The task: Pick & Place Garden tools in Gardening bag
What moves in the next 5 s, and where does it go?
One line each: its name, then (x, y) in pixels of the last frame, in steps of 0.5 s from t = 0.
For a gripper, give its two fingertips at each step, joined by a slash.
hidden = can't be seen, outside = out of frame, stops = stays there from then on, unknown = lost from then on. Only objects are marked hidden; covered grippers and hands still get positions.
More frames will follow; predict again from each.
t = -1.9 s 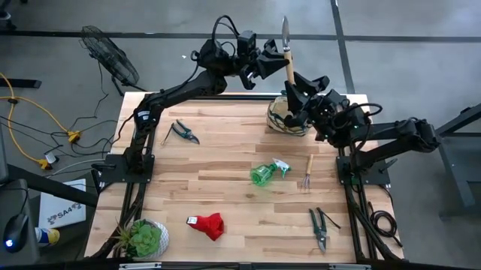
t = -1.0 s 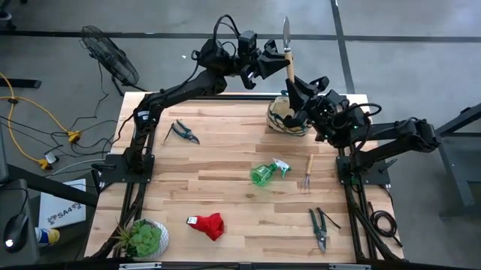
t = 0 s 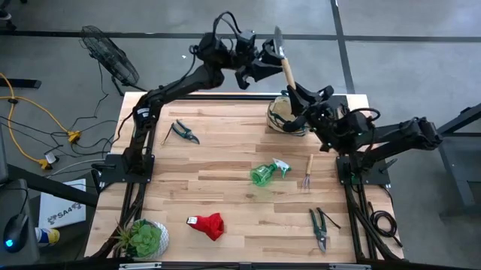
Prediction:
wooden-handled trowel: (285, 61) (299, 61) (273, 105) (280, 121) hidden hidden hidden hidden hidden hidden hidden
beige gardening bag with green trim: (289, 116) (289, 116) (289, 116) (289, 116) (289, 115) (293, 112) (297, 109) (300, 107) stops
robot's left gripper: (285, 61)/(280, 68) (257, 53)/(249, 58) (251, 67)/(242, 71) (247, 82)/(237, 87) (270, 86)/(261, 92) (277, 92)/(272, 98) (276, 94)/(271, 100) (274, 97)/(270, 103) (273, 100)/(268, 105) (271, 103)/(267, 107) (269, 105)/(265, 109)
robot's right gripper: (292, 83)/(294, 81) (309, 83)/(312, 82) (278, 122)/(280, 122) (278, 136)/(281, 137) (287, 135)/(290, 136) (293, 133)/(295, 134) (296, 127)/(299, 129) (299, 122)/(302, 123) (303, 115)/(306, 117) (306, 109)/(309, 111) (297, 100)/(300, 102)

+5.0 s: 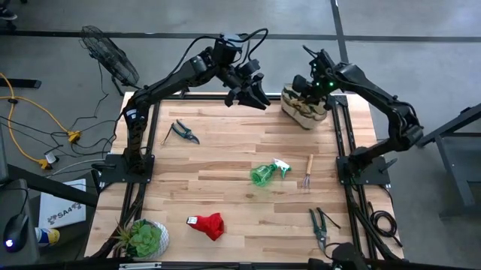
robot's right gripper: (297, 100)/(300, 102) (295, 99)/(298, 101) (290, 90)/(296, 94) (288, 88)/(290, 90) (271, 99)/(271, 99) (275, 104)/(275, 104) (281, 100)/(281, 100) (275, 105)/(275, 105) (277, 100)/(277, 100) (276, 106)/(276, 106) (283, 99)/(283, 99)

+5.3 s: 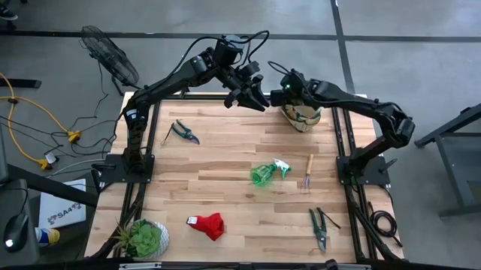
robot's left gripper: (268, 107)/(264, 110) (261, 93)/(257, 97) (239, 88)/(235, 93) (240, 107)/(237, 111) (240, 122)/(239, 127) (218, 116)/(219, 121) stops
robot's right gripper: (284, 97)/(284, 97) (277, 101)/(277, 101) (283, 91)/(284, 91) (281, 102)/(281, 102) (287, 115)/(287, 115) (276, 116)/(276, 116) (275, 116)/(275, 116) (275, 110)/(275, 110) (277, 108)/(277, 108) (273, 109)/(273, 109) (279, 99)/(284, 96)

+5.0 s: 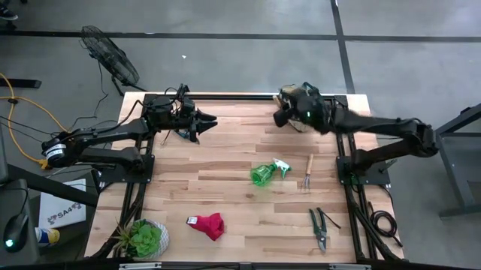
wooden-handled trowel: (287, 109) (292, 112) (292, 112) (292, 112) (292, 112) (292, 112) (295, 112) (299, 112) (305, 112) (312, 111) (316, 110)
beige gardening bag with green trim: (301, 108) (301, 109) (301, 109) (301, 109) (301, 109) (301, 109) (304, 110) (309, 110) (315, 111) (321, 110) (325, 110)
robot's right gripper: (279, 99)/(284, 96) (271, 89)/(279, 84) (266, 99)/(274, 95) (270, 98)/(279, 94) (270, 101)/(278, 97) (276, 98)/(279, 96) (282, 95)/(284, 93) (286, 94)/(288, 93) (290, 94)/(292, 93) (296, 92)/(298, 91) (303, 90)/(305, 89)

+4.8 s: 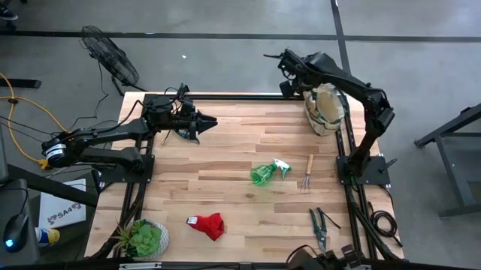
robot's right gripper: (303, 88)/(306, 87) (306, 89)/(309, 88) (309, 89)/(314, 87) (316, 90)/(321, 88) (315, 91)/(320, 89) (319, 96)/(324, 94) (318, 96)/(324, 94) (320, 92)/(331, 88) (311, 86)/(311, 85) (310, 96)/(310, 96) (317, 95)/(317, 95)

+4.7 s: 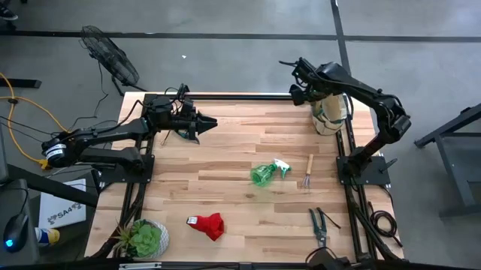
robot's left gripper: (217, 120)/(217, 124) (217, 121)/(217, 124) (217, 121)/(217, 125) (210, 126)/(210, 131) (200, 134)/(201, 138) (190, 138)/(190, 143) (180, 139)/(181, 144) (177, 144)/(177, 148) stops
robot's right gripper: (315, 98)/(315, 98) (321, 94)/(321, 94) (325, 119)/(325, 119) (324, 153)/(324, 153) (334, 196)/(334, 196) (332, 230)/(338, 225) (335, 234)/(342, 225) (334, 233)/(341, 225) (334, 233)/(341, 226) (337, 230)/(338, 229) (333, 224)/(334, 224)

